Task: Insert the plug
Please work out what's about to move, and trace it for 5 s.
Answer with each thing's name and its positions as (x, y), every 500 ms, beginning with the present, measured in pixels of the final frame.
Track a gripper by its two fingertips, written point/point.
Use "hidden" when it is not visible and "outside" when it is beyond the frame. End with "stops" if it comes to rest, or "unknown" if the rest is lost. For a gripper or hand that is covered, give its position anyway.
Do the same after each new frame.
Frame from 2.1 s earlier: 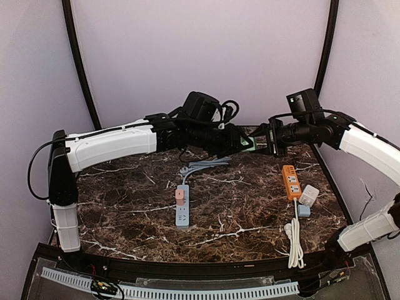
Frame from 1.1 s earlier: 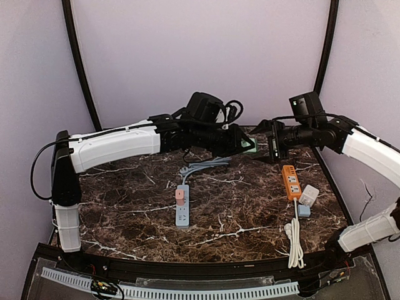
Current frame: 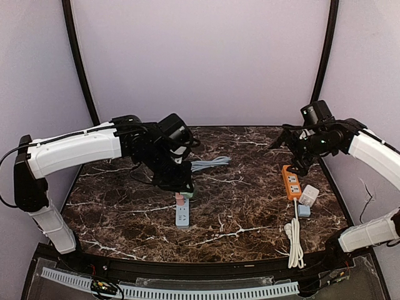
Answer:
green plug adapter: (186, 193) (173, 206) (174, 211) (174, 214) (176, 214) stops
robot's left gripper: (186, 191)/(191, 191) (171, 205)/(177, 205) (172, 211)/(178, 211) (173, 214)/(178, 214) (173, 215)/(179, 216) (176, 213)/(182, 214) stops
robot's right gripper: (270, 148)/(287, 169) (275, 149)/(294, 167) (274, 151)/(294, 168) (275, 151)/(294, 169) (275, 153)/(295, 170) stops

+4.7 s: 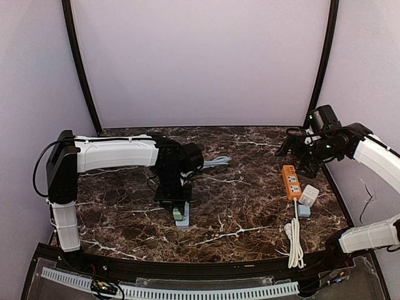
green plug adapter: (178, 213) (178, 213) (179, 214) (178, 214) (178, 214) (177, 214) (177, 214) (174, 209) (171, 208) stops
robot's left gripper: (176, 213)/(182, 214) (176, 213)/(182, 214) (176, 213)/(181, 213) (176, 214)/(182, 214) (176, 214)/(182, 215) (175, 216)/(180, 216) (175, 214)/(181, 215) (171, 209)/(177, 210) (170, 209)/(176, 209) (154, 203)/(177, 207) (153, 183)/(179, 186)
robot's right gripper: (276, 154)/(295, 171) (275, 156)/(295, 172) (273, 159)/(293, 174) (272, 160)/(292, 175) (272, 160)/(292, 175) (271, 163)/(291, 177) (271, 161)/(291, 176) (275, 157)/(295, 172) (277, 154)/(297, 170) (278, 154)/(298, 170) (276, 157)/(297, 169)

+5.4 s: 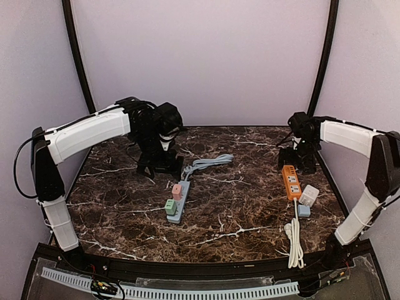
orange power strip: (291, 182) (291, 182) (281, 187) (267, 192) (248, 201) (239, 207) stops
robot's left gripper: (154, 178)/(180, 180) (155, 177)/(179, 179) (156, 178)/(179, 179) (158, 180)/(180, 182) (157, 183)/(178, 186) (148, 183)/(168, 188) (149, 181)/(169, 185) (154, 172)/(174, 175) (160, 168)/(180, 171) (161, 169)/(181, 171) (164, 167)/(183, 170)
robot's right gripper: (280, 168)/(302, 173) (283, 183)/(301, 184) (284, 184)/(295, 185) (264, 192)/(275, 193) (240, 202)/(252, 205) (231, 207)/(242, 212) (228, 208)/(251, 215) (247, 183)/(272, 193) (286, 186)/(309, 195) (297, 190)/(317, 199) (299, 195)/(316, 203)

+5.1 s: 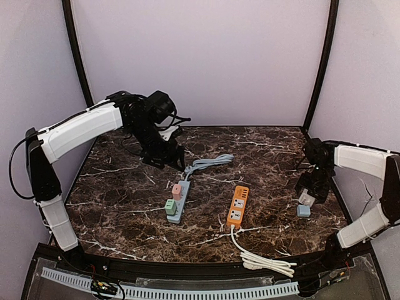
white cube adapter: (308, 196) (307, 196) (307, 194) (302, 181) (288, 158) (268, 148) (255, 153) (260, 151) (257, 138) (249, 130) (240, 132)
robot's left gripper: (165, 168)/(184, 170) (169, 166)/(188, 168) (169, 167)/(187, 170) (168, 167)/(187, 169) (172, 152)/(196, 150) (191, 141)/(211, 133) (215, 152)/(236, 142) (213, 152)/(236, 137) (217, 150)/(236, 126) (225, 141)/(239, 114) (228, 140)/(240, 114)
robot's right gripper: (299, 194)/(315, 202) (300, 191)/(314, 199) (301, 191)/(313, 198) (299, 181)/(312, 187) (281, 157)/(294, 162) (265, 149)/(278, 150) (250, 162)/(262, 157) (255, 158)/(269, 152) (254, 148)/(269, 137) (243, 145)/(255, 129) (237, 145)/(248, 129)

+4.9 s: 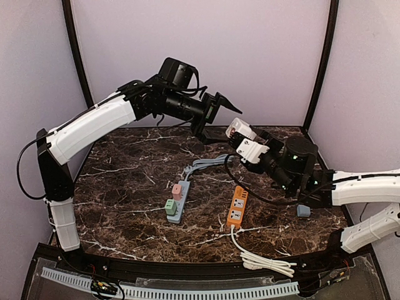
white cube adapter: (241, 132) (239, 133) (233, 135) (231, 138) (230, 140) (223, 146) (218, 149) (224, 161) (230, 175) (235, 185) (234, 196)
robot's left gripper: (228, 140)/(240, 113) (228, 141)/(239, 118) (227, 146)/(239, 124) (227, 145)/(237, 130) (227, 147)/(237, 133) (216, 153)/(228, 141) (212, 151)/(226, 142) (217, 163)/(232, 159) (223, 176)/(238, 175) (228, 185)/(243, 185) (228, 196)/(242, 196)
robot's right gripper: (238, 144)/(249, 128) (236, 145)/(247, 129) (231, 146)/(241, 130) (230, 147)/(240, 131) (233, 154)/(249, 132) (248, 156)/(273, 134) (257, 151)/(284, 138) (275, 152)/(300, 150) (277, 163)/(302, 163) (278, 171)/(303, 171) (279, 174)/(303, 174)

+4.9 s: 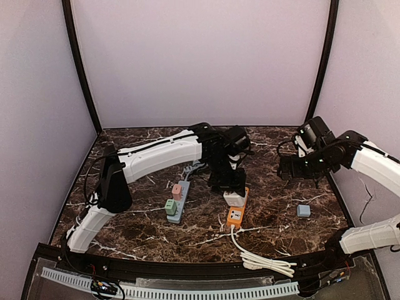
orange power strip: (238, 206) (238, 206) (238, 206) (237, 206) (234, 206) (218, 206) (210, 206) (201, 201) (198, 200) stops
white cube adapter: (234, 196) (233, 197) (233, 197) (232, 197) (230, 196) (216, 198) (208, 198) (199, 193) (196, 192) stops
robot's left gripper: (228, 196)/(243, 196) (227, 197)/(241, 197) (226, 197)/(241, 198) (227, 196)/(241, 197) (224, 195)/(239, 196) (206, 196)/(221, 199) (199, 196)/(213, 200) (191, 191)/(205, 194) (189, 189)/(203, 193) stops
robot's right gripper: (279, 173)/(303, 173) (280, 175)/(304, 175) (280, 176)/(304, 177) (279, 178)/(304, 178) (279, 179)/(303, 179) (279, 180)/(303, 180) (279, 182)/(303, 181) (276, 184)/(300, 182) (273, 184)/(297, 181) (270, 181)/(294, 180) (268, 178)/(293, 179)

